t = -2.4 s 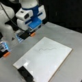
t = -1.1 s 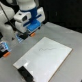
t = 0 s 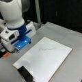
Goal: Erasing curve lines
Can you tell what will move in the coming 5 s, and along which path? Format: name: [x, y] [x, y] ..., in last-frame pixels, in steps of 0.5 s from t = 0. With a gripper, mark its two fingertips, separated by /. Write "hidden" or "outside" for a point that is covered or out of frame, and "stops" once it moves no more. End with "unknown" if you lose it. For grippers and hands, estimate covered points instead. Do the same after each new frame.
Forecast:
gripper: [19, 52]/[29, 44] [15, 59]/[26, 51] [12, 64]/[23, 56] [13, 67]/[24, 58] [15, 68]/[25, 59] [16, 70]/[26, 61] [17, 72]/[27, 63] [18, 73]/[28, 64] [18, 74]/[28, 65] [19, 75]/[29, 66] [20, 76]/[30, 68]

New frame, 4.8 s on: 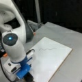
black whiteboard eraser: [26, 74] [26, 74] [26, 74] [26, 74] [26, 74] [26, 74] [26, 74] [27, 75] [25, 69] [27, 64] [28, 58]
gripper: [20, 76]/[29, 67] [20, 77]/[30, 68] [20, 78]/[30, 69] [20, 78]/[30, 69] [20, 78]/[30, 69] [20, 78]/[30, 70] [23, 77]/[28, 72] [23, 77]/[29, 72] [21, 70]/[27, 65] [22, 65]/[28, 60] [23, 59]/[29, 55]

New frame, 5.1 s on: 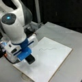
black whiteboard eraser: [28, 57] [28, 56] [30, 54] [31, 52] [32, 50] [34, 50] [35, 50] [36, 49] [36, 48] [36, 48] [35, 49]
gripper: [24, 58]/[30, 54] [24, 56]/[30, 52] [23, 55]/[30, 52] [24, 51]/[30, 48] [29, 48]/[35, 46] [30, 49]/[36, 46] [31, 48]/[37, 46] [32, 47]/[38, 45] [33, 47]/[38, 45] [33, 46]/[38, 44] [33, 47]/[38, 45]

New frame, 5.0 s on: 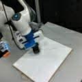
black whiteboard eraser: [35, 49] [37, 50] [39, 52] [40, 53] [41, 53] [42, 53] [43, 52] [45, 52] [48, 52] [50, 51] [52, 51]
gripper: [33, 47]/[38, 45] [33, 50]/[38, 47] [35, 51]/[40, 48] [37, 52]/[42, 49] [39, 52]/[45, 49] [40, 52]/[45, 49] [40, 51]/[45, 49] [42, 51]/[47, 49] [44, 51]/[49, 48] [47, 50]/[52, 48] [48, 50]/[53, 47]

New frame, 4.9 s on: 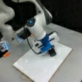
black whiteboard eraser: [51, 51] [54, 51] [56, 50] [57, 50] [58, 50] [57, 49] [49, 45] [43, 42] [37, 42] [31, 43] [28, 46]
gripper: [48, 50]/[53, 47] [50, 50]/[55, 47] [52, 50]/[57, 47] [54, 50]/[59, 47] [56, 50]/[61, 46] [55, 49]/[60, 46] [45, 43]/[50, 41] [41, 41]/[47, 39] [33, 40]/[39, 38] [28, 43]/[34, 40] [24, 46]/[30, 43]

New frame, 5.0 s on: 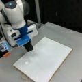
black whiteboard eraser: [28, 46] [24, 52] [25, 62] [26, 65] [26, 68] [25, 71] [26, 74] [27, 76] [28, 77] [28, 78] [27, 78]
gripper: [24, 46]/[30, 43] [20, 52]/[26, 49] [21, 63]/[27, 58] [21, 67]/[27, 61] [20, 70]/[25, 64] [20, 73]/[25, 67] [22, 77]/[27, 70] [23, 79]/[28, 73] [24, 79]/[29, 73] [24, 79]/[29, 73] [23, 80]/[28, 73]

